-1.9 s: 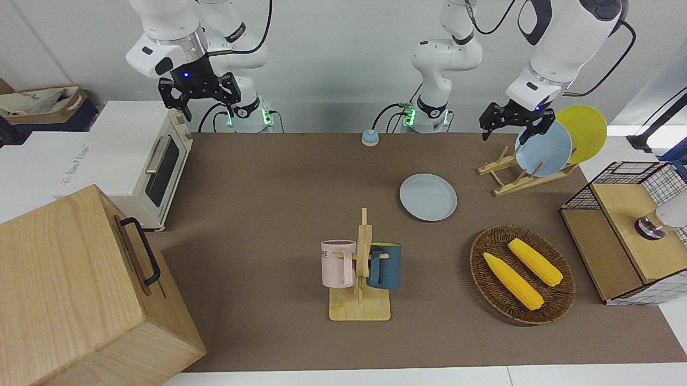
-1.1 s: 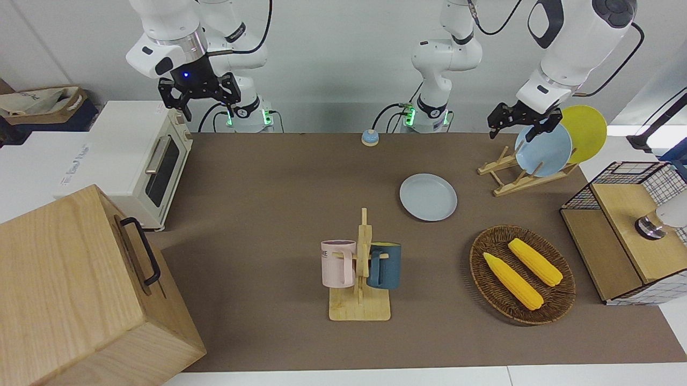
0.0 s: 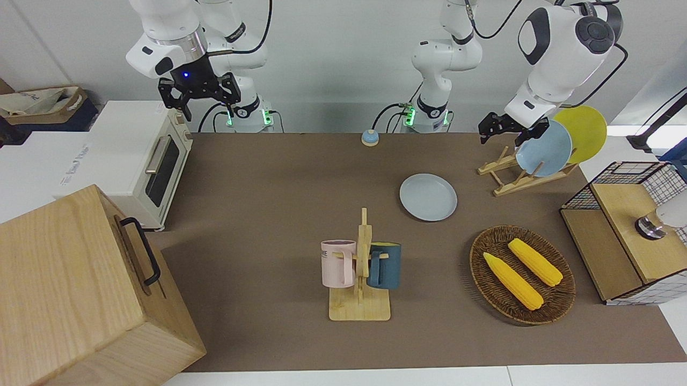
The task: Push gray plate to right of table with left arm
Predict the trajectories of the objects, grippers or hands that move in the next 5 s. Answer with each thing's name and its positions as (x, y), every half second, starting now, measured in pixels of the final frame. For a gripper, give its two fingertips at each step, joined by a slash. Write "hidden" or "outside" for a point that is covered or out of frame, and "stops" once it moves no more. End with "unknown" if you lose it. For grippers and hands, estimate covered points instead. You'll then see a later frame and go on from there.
right gripper: (483, 144)/(516, 147) (473, 154)/(504, 155) (464, 163)/(493, 162) (458, 168)/(486, 166) (454, 173)/(481, 169) (443, 179)/(469, 175) (435, 184)/(459, 180) (433, 187)/(457, 182) (433, 187)/(454, 183) (435, 187)/(449, 185) (438, 187)/(444, 186)

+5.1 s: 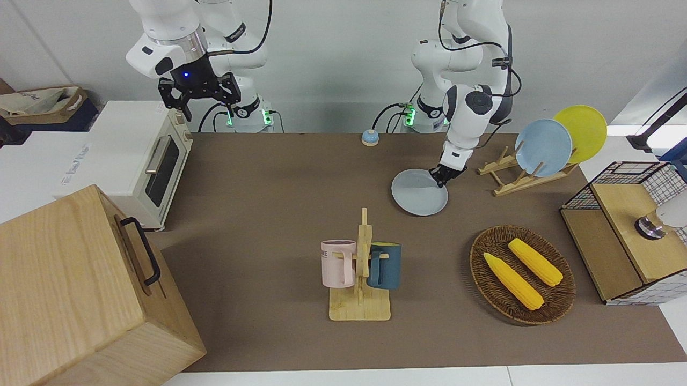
gray plate: (420, 192) (399, 192) (377, 193) (346, 195) (313, 198) (298, 199) (284, 199) (280, 199) (276, 199) stops
right gripper: (439, 187)/(442, 187) (418, 186)/(421, 186) (397, 185)/(400, 186) (366, 186)/(369, 187) (334, 189)/(337, 190) (319, 190)/(323, 190) (306, 191)/(312, 190) (302, 192)/(315, 187) (297, 192)/(318, 184) (314, 188)/(342, 177) (375, 172)/(407, 162)

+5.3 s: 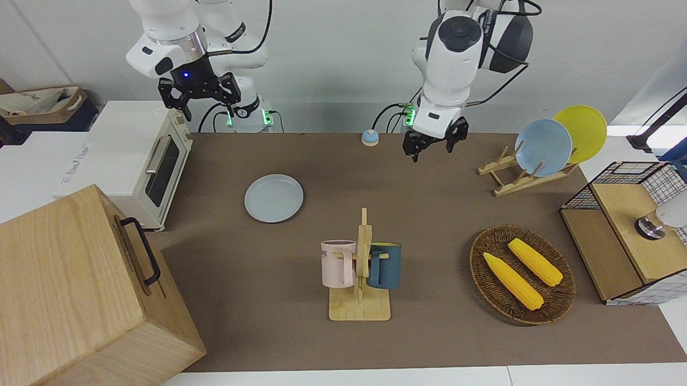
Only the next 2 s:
right gripper: (415, 162)/(450, 152) (452, 156)/(487, 151) (488, 151)/(524, 150) (492, 149)/(528, 151) (496, 144)/(531, 144)

